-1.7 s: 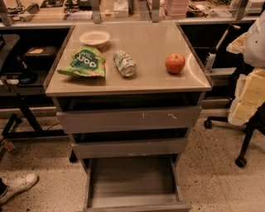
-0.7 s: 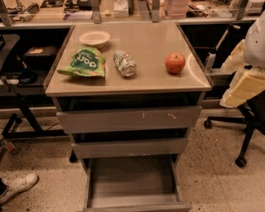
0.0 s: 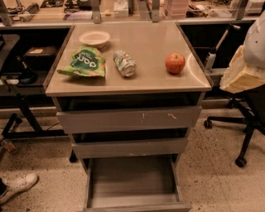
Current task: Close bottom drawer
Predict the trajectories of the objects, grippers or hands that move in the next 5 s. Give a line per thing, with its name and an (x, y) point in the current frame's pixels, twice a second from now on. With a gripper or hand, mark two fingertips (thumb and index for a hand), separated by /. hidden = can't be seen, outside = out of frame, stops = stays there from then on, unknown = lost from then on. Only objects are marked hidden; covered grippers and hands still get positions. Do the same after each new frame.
robot gripper with yellow fingers: (221, 84)/(222, 89) (221, 85)/(222, 89) (214, 104)/(215, 108) (205, 130)/(207, 135) (200, 154)/(201, 158) (198, 160)/(199, 164) (189, 173)/(190, 176) (181, 185)/(182, 188) (180, 187)/(181, 190) outside outside
human hand: outside outside outside (12, 126)/(16, 132) outside (6, 121)/(11, 127) outside outside (2, 130)/(5, 138) outside outside

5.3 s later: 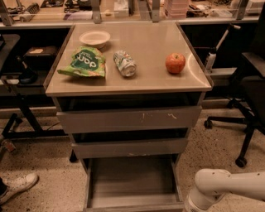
grey bottom drawer: (134, 186) (134, 186) (134, 186) (134, 186) (134, 186) (134, 186) (134, 186) (134, 186) (134, 186) (133, 183) (132, 176)

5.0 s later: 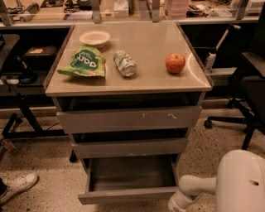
grey bottom drawer: (132, 176) (132, 175) (132, 175) (132, 175) (132, 175) (132, 175) (132, 175) (132, 175) (132, 175) (132, 169) (131, 162)
robot gripper with yellow fingers: outside outside outside (161, 210)/(162, 210) (160, 207)/(161, 210) (158, 204)/(160, 206) (157, 201)/(158, 203) (157, 201)/(159, 204) (157, 200)/(159, 203) (161, 192)/(159, 207) (165, 184)/(158, 210)

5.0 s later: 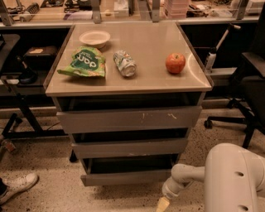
grey bottom drawer: (131, 162) (131, 162) (131, 162) (131, 162) (131, 162) (131, 162) (131, 162) (131, 162) (131, 162) (131, 161) (130, 157)
robot gripper with yellow fingers: (165, 184)/(158, 210) (162, 189)/(158, 210) (159, 196)/(158, 205) (158, 197)/(159, 200) (159, 192)/(161, 195) (160, 188)/(162, 191) (161, 184)/(163, 187) (161, 182)/(162, 185) (161, 182)/(162, 185) (162, 179)/(161, 188) (167, 168)/(159, 197)

